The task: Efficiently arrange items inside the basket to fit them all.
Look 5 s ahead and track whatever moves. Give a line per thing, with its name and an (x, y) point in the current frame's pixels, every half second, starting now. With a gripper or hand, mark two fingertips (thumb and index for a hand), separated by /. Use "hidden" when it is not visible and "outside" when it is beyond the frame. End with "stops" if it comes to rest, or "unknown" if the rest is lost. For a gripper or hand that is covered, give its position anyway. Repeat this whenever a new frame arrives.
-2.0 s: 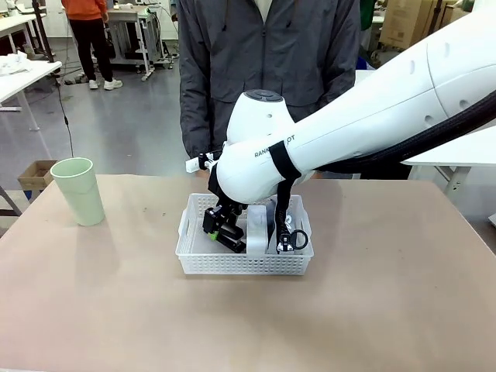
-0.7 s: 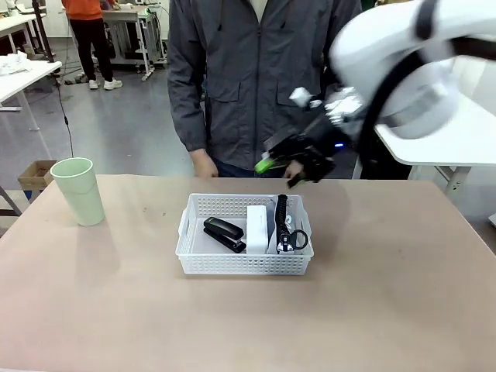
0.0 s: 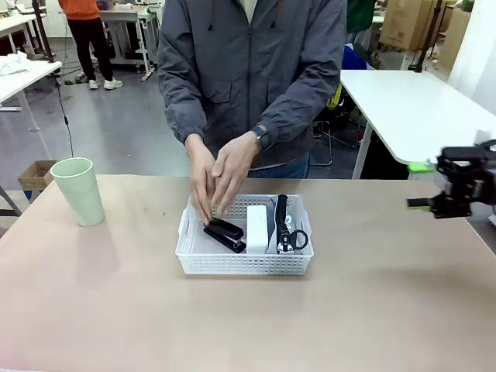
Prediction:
black stapler: (225, 235) (238, 235) stops
hand on the left: (212, 200)/(211, 220) (223, 205)/(229, 227) (218, 179)/(222, 192) (208, 177)/(204, 186) (191, 178)/(187, 188) (184, 179)/(179, 188) (186, 179)/(181, 188) (196, 179)/(191, 189) (205, 178)/(201, 188) (210, 177)/(206, 187) (213, 177)/(209, 187)
hand on the right: (215, 175)/(213, 206) (219, 187)/(227, 220) (244, 170)/(246, 190) (282, 178)/(286, 188) (280, 179)/(284, 189) (277, 180)/(282, 190) (276, 181)/(281, 190) (284, 181)/(288, 191) (294, 181)/(298, 191) (300, 181)/(304, 191) (302, 181)/(307, 191)
robot's left gripper: outside outside outside outside outside outside outside/(26, 149) (22, 145)/(30, 166) (20, 186)/(15, 195) (22, 190)/(13, 200) (36, 206)/(28, 208)
robot's right gripper: (410, 204)/(412, 170) (434, 213)/(429, 193) stops

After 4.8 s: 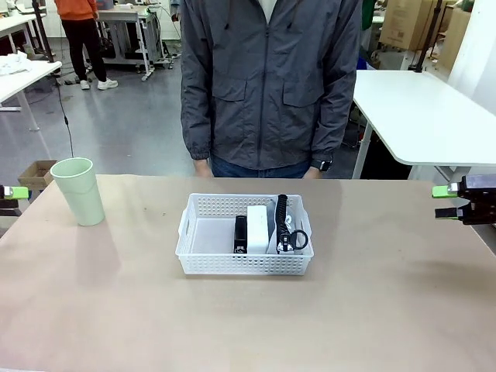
robot's left gripper: (26, 195)/(17, 202) (46, 229)/(41, 222) (57, 233)/(55, 220) (69, 227)/(65, 213) (81, 226)/(78, 209) (88, 226)/(86, 209) (96, 222)/(95, 205) (97, 213)/(97, 196) (96, 200)/(95, 182) (99, 197)/(99, 187) (97, 200)/(97, 189)

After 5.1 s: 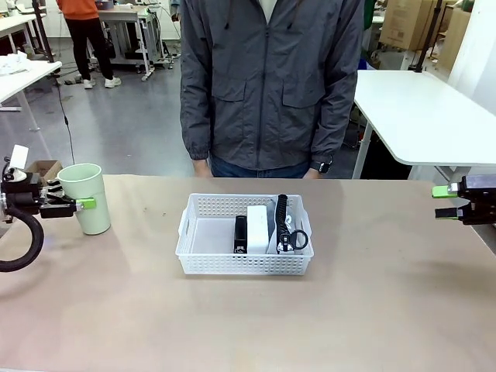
light green cup: (85, 199) (58, 196) (40, 191) (56, 182) (72, 174) (183, 146) (218, 168) (207, 173) (198, 182) (193, 186) (207, 189)
robot's left gripper: (99, 198)/(99, 192) (78, 208)/(84, 193) (32, 200)/(40, 174) (45, 206)/(55, 180) (80, 189)/(85, 162) (210, 142)/(207, 126) (235, 170)/(221, 163) (223, 174)/(206, 174) (211, 191)/(190, 186) (211, 193)/(190, 187) (223, 191)/(197, 190)

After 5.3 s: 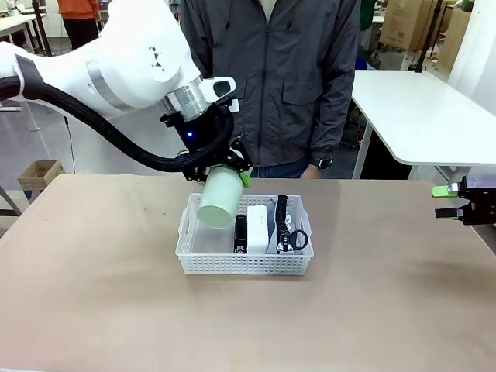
light green cup: (222, 193) (217, 204) (212, 214) (211, 221) (212, 224) (214, 227) (213, 227) stops
robot's left gripper: (247, 186)/(215, 191) (237, 200)/(201, 204) (229, 212)/(195, 210) (229, 220)/(195, 217) (231, 228)/(199, 222) (231, 227)/(198, 221) (233, 224)/(198, 218) (240, 206)/(203, 203) (216, 166)/(185, 180) (63, 145)/(83, 171) (33, 232)/(70, 250)

